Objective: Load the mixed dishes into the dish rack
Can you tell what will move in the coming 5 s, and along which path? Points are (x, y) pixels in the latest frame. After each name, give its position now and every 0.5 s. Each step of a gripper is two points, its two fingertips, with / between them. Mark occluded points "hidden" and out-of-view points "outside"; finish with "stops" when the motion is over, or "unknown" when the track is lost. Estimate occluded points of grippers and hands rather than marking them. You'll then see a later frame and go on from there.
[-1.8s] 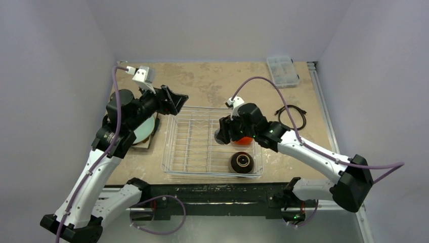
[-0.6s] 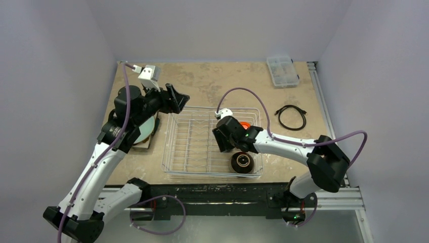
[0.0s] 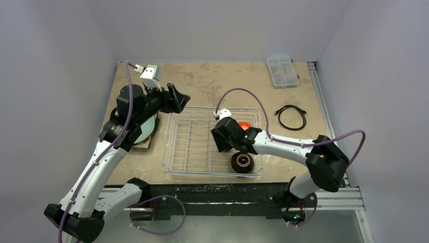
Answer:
robot's left gripper: (174, 94)/(189, 96) (175, 94)/(190, 97) (173, 94)/(188, 97) (156, 97)/(173, 96) (108, 129)/(121, 117) (113, 144)/(119, 131) (117, 146)/(121, 134) (113, 141)/(118, 130) (119, 137)/(121, 129) (113, 140)/(117, 131) (113, 141)/(117, 132)
robot's right gripper: (219, 144)/(231, 138) (217, 144)/(233, 136) (221, 136)/(238, 129) (231, 137)/(250, 131) (235, 136)/(254, 130) (230, 137)/(249, 130) (227, 136)/(246, 129) stops

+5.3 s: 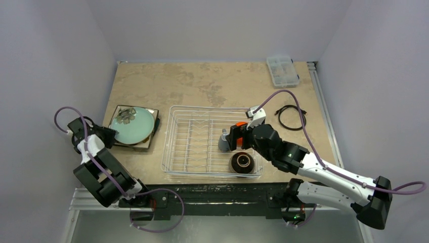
round mint green plate: (133, 126) (135, 122) (135, 120) (133, 122) (131, 125) (128, 124) (129, 115) (147, 99) (170, 94) (189, 102) (207, 107)
robot's left gripper: (115, 139)/(117, 133) (118, 136)/(119, 133) (119, 132)/(119, 131) (120, 135)/(120, 134) (117, 138)/(117, 137) (116, 137)/(116, 136) (115, 130)/(115, 129) (128, 106)/(128, 105) (156, 100)/(157, 99) (172, 107)/(172, 106) (178, 111)/(178, 110)
robot's right gripper: (226, 136)/(245, 129) (224, 135)/(243, 129) (223, 135)/(242, 129) (221, 137)/(240, 130) (219, 137)/(237, 130) (217, 137)/(235, 130) (215, 137)/(233, 130) (212, 133)/(230, 126) (215, 105)/(226, 107) (210, 104)/(217, 106) (215, 111)/(215, 112)

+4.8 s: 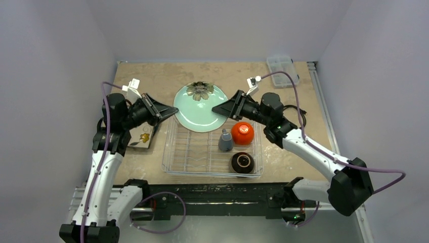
round mint green plate: (201, 107) (219, 108) (228, 109) (225, 108) (222, 108) (215, 109) (207, 113) (199, 115) stops
robot's left gripper: (177, 109)/(177, 109) (175, 115)/(183, 110) (151, 86)/(169, 84) (156, 72)/(173, 70) (158, 74)/(174, 72) (157, 72)/(170, 68) (156, 71)/(168, 66) stops
robot's right gripper: (212, 109)/(215, 110) (221, 118)/(222, 118) (250, 109)/(252, 109) (255, 107)/(258, 105) (236, 104)/(238, 102) (220, 105)/(221, 102) (213, 107)/(213, 104) (204, 108)/(204, 105) (203, 109)/(204, 105) (197, 104)/(199, 93) (200, 101)/(211, 80)

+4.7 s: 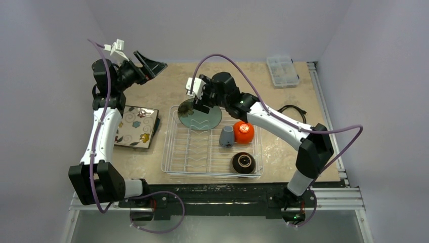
gray mug: (227, 137) (227, 137) (227, 137) (227, 137) (227, 140) (228, 144) stops
robot's left gripper: (155, 70)/(166, 64) (156, 70)/(166, 64) (163, 73)/(173, 68) (165, 79)/(175, 73) (165, 79)/(175, 73) (165, 79)/(176, 73) (166, 80)/(177, 74) (151, 78)/(166, 73) (132, 92)/(149, 81) (117, 137)/(133, 121) (107, 155)/(112, 135)
robot's right gripper: (196, 103)/(201, 86) (207, 106)/(222, 87) (214, 118)/(228, 110) (220, 128)/(234, 120) (221, 133)/(231, 128) (221, 142)/(232, 135) (221, 145)/(236, 136) (225, 128)/(245, 120) (235, 135)/(255, 127) (232, 135)/(251, 126) (229, 137)/(247, 127)

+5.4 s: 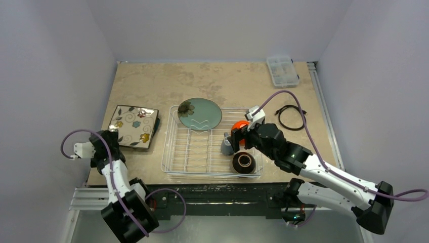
square floral plate: (133, 127) (133, 127) (133, 127) (133, 127) (132, 126) (131, 124) (128, 116) (136, 97) (152, 95) (171, 98) (186, 105)
robot's left gripper: (110, 155)/(110, 135) (111, 150)/(110, 133) (111, 144)/(110, 131) (110, 136)/(109, 135) (108, 139)/(107, 137) (109, 135)/(109, 133) (107, 129)/(106, 128) (112, 101)/(112, 100) (127, 97)/(126, 95) (144, 97)/(143, 96) (153, 100)/(153, 98)
robot's right gripper: (228, 137)/(246, 127) (228, 138)/(246, 127) (229, 137)/(247, 127) (228, 137)/(246, 127) (228, 138)/(246, 128) (228, 137)/(246, 127) (227, 137)/(245, 127) (219, 133)/(236, 124) (187, 114)/(201, 114) (178, 104)/(187, 110) (192, 106)/(193, 107)

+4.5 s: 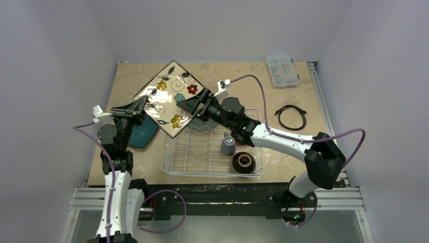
square floral plate: (173, 99) (187, 106) (212, 107) (229, 107) (210, 110) (201, 108) (199, 109) (199, 111) (195, 114) stops
robot's left gripper: (145, 97)/(144, 96) (154, 101)/(153, 98) (139, 110)/(151, 99) (135, 90)/(152, 83) (138, 80)/(156, 78) (137, 81)/(151, 77) (143, 81)/(155, 76) stops
robot's right gripper: (178, 103)/(187, 109) (193, 106)/(194, 108) (235, 104)/(236, 105) (238, 111)/(240, 110) (221, 106)/(223, 104) (211, 106)/(212, 103) (209, 106)/(210, 103) (208, 108)/(209, 105) (206, 109)/(206, 107) (203, 115)/(204, 112) (202, 110)/(206, 101)

